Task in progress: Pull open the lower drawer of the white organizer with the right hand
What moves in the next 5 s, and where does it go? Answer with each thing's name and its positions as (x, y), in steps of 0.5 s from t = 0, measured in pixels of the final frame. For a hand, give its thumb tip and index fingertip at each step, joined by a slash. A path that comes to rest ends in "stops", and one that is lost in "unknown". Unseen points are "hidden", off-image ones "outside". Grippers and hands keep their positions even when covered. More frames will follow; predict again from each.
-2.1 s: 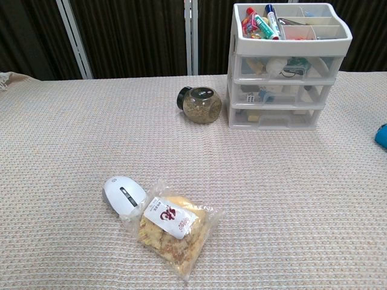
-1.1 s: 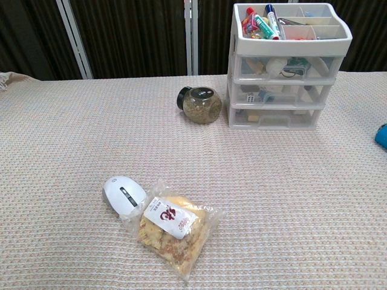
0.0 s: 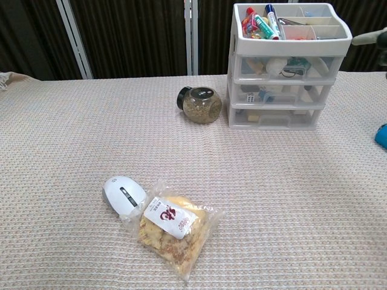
clear plastic drawer: (279, 94) (279, 94) (279, 94) (279, 94) (279, 94) (279, 94) (279, 94) (278, 94) (274, 95) (272, 98) (271, 101)
right robot hand: (353, 41)/(378, 40) (308, 69)/(313, 61) (301, 87)/(300, 76) (287, 91)/(285, 78) (274, 96)/(267, 82) (270, 99)/(261, 85) (269, 100)/(261, 85) (267, 99)/(261, 81) (263, 99)/(258, 81) (261, 103)/(256, 84) (262, 96)/(258, 84)

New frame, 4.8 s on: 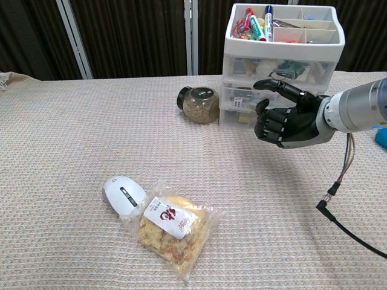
clear plastic drawer: (271, 101) (271, 101) (271, 101) (271, 101) (271, 101) (271, 105) (273, 111) (278, 118) (281, 122) stops
small white cylinder: hidden (281, 97) (281, 97) (281, 97) (281, 97) (282, 100) (283, 106) (287, 113) (290, 117) stops
right robot hand: (259, 105)/(254, 86) (268, 78)/(265, 79) (285, 73)/(285, 93) (296, 84)/(297, 112) (297, 92)/(298, 119) (298, 100)/(298, 121) (302, 109)/(305, 126) (312, 119)/(316, 135) (316, 114)/(321, 134) (313, 87)/(318, 113) (307, 78)/(311, 99)

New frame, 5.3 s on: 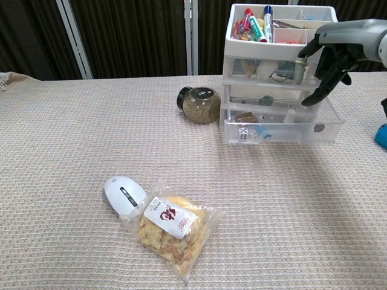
small white cylinder: (290, 117) (290, 117) (290, 117) (290, 117) (290, 116) (290, 115) (290, 115) (290, 115) (291, 113) (291, 114) (294, 105)
right robot hand: (298, 83)/(302, 104) (284, 91)/(296, 119) (287, 96)/(292, 113) (288, 103)/(297, 118) (289, 105)/(301, 122) (286, 104)/(298, 121) (287, 105)/(298, 121) (286, 106)/(295, 123) (287, 109)/(295, 124) (288, 110)/(293, 121) (291, 101)/(295, 110)

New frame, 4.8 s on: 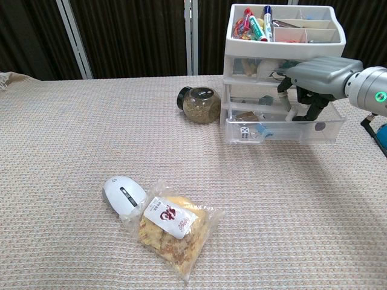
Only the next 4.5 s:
small white cylinder: (291, 114) (298, 92) (369, 62) hidden hidden hidden hidden hidden hidden hidden
right robot hand: (288, 110)/(293, 119) (296, 86)/(299, 97) (366, 56)/(369, 68) outside outside outside outside outside outside outside

